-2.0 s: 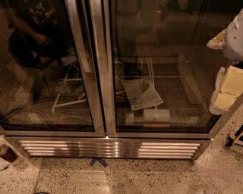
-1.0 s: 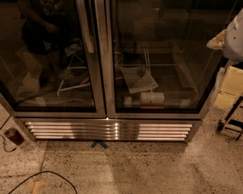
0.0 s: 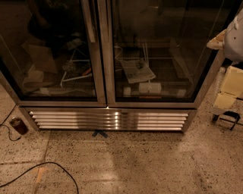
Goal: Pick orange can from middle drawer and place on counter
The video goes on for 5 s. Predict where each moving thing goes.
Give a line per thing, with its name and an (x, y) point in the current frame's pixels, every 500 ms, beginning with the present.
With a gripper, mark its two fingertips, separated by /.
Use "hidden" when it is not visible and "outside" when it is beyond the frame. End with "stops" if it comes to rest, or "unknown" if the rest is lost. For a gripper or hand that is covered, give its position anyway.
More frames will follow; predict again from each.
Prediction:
robot gripper: (215, 112)/(208, 45) (191, 106)/(200, 43) (168, 100)/(192, 42) (154, 92)/(190, 35) (148, 87)/(191, 30) (146, 86)/(189, 32) (141, 84)/(186, 35) (135, 82)/(182, 39) (129, 79)/(178, 44) (130, 76)/(182, 41) (131, 73)/(185, 39)

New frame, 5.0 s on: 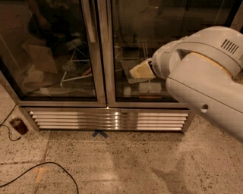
robot gripper: (131, 73)/(185, 39) (127, 71)/(184, 37) (134, 52)/(195, 29) (144, 38)/(206, 27) (147, 42)/(207, 36) (144, 40)/(204, 34) (134, 41)/(191, 34) (127, 40)/(181, 32) (126, 37)/(177, 30) (125, 33)/(172, 27) (128, 29)/(166, 25)

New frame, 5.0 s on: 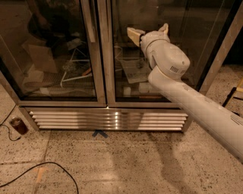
robot gripper: (128, 29)/(166, 25) (140, 27)/(154, 25) (144, 26)/(150, 24) (145, 25)/(149, 24) (146, 25)/(150, 24) (148, 27)/(153, 26) (151, 29)/(156, 28) (154, 30)/(158, 29) (154, 30)/(159, 29) (153, 29)/(157, 28) (149, 28)/(153, 27)

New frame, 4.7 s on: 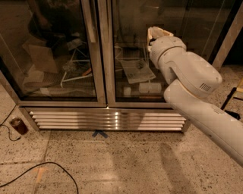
robot gripper: (150, 28)/(155, 28) (148, 27)/(153, 26) (148, 27)/(152, 26) (148, 27)/(153, 26) (151, 26)/(155, 25) (154, 26)/(158, 25) (157, 24)/(162, 23) (159, 21)/(163, 20) (159, 19)/(163, 19) (157, 20)/(161, 19) (152, 22)/(156, 21)

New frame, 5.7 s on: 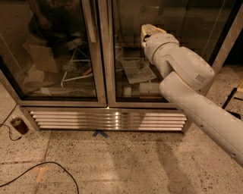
robot gripper: (144, 26)/(148, 25) (142, 27)/(147, 26) (142, 27)/(147, 27) (130, 31)/(160, 26) (119, 37)/(174, 27) (120, 29)/(176, 26) (118, 19)/(173, 27) (116, 11)/(168, 29) (117, 10)/(165, 30) (116, 8)/(166, 27) (115, 0)/(167, 17)

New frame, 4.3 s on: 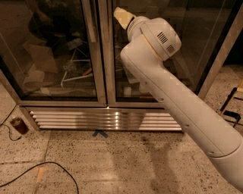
robot gripper: (116, 10)/(165, 30) (115, 3)/(167, 20) outside outside outside outside outside outside outside outside outside

